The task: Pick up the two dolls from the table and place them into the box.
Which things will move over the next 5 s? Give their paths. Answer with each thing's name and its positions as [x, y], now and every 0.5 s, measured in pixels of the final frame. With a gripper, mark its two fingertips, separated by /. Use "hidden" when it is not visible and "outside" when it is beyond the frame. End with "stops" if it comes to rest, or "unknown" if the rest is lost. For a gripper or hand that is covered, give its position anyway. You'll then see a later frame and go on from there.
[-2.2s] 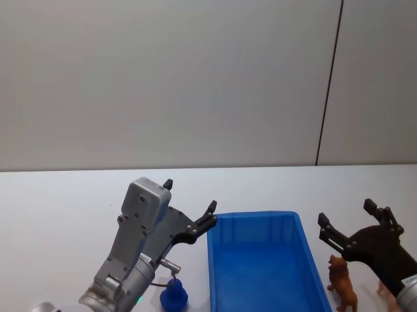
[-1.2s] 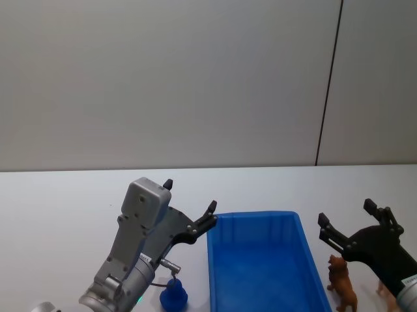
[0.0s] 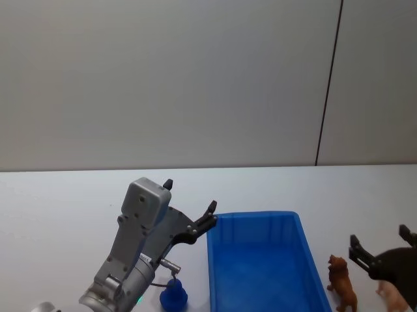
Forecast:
pink toy pig: [393, 289] [393, 289] [393, 289] [391, 277] [389, 266] [353, 247] [309, 226] [284, 264] [258, 303] [253, 311] [253, 311]
robot's right gripper: [352, 239]/[399, 229] [375, 263]/outside [376, 283]/outside [381, 295]/[405, 291] [381, 277]/[399, 274] [354, 243]/[371, 238] [298, 235]/[314, 227] [259, 249]/[287, 232] [266, 255]/[304, 234] [303, 257]/[344, 239] [334, 270]/[377, 255]

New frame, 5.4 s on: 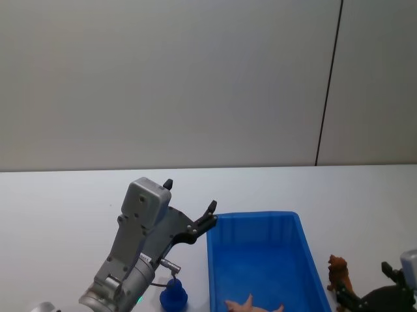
brown toy lion: [342, 283] [342, 283] [340, 280] [336, 267] [327, 233] [295, 224] [260, 249] stops
robot's left gripper: [169, 183]/[211, 204] [169, 183]/[211, 204] [169, 183]/[211, 204] [169, 183]/[211, 204] [169, 183]/[211, 204] [169, 183]/[211, 204] [169, 183]/[211, 204] [169, 183]/[211, 204] [169, 183]/[211, 204] [161, 194]/[202, 213] [150, 219]/[191, 234]
robot's right gripper: [338, 282]/[381, 267] [330, 291]/[369, 277] [328, 293]/[351, 285] [328, 278]/[341, 273] [321, 240]/[335, 235] [290, 231]/[303, 224] [272, 237]/[302, 222] [300, 235]/[341, 221] [327, 239]/[371, 228] [336, 240]/[381, 231] [338, 241]/[383, 231]

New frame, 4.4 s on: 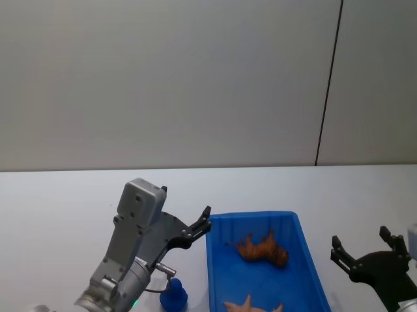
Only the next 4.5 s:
blue round-headed toy: [173, 296] [173, 296] [173, 296] [173, 296] [173, 296] [174, 295] [177, 285] [188, 257] [225, 259] [262, 261]
robot's left gripper: [163, 190]/[205, 209] [152, 213]/[193, 229] [147, 240]/[187, 253] [147, 260]/[186, 273] [155, 271]/[191, 283] [171, 281]/[190, 288] [175, 273]/[184, 276] [183, 238]/[190, 241] [211, 215]/[223, 222] [243, 202]/[272, 223]

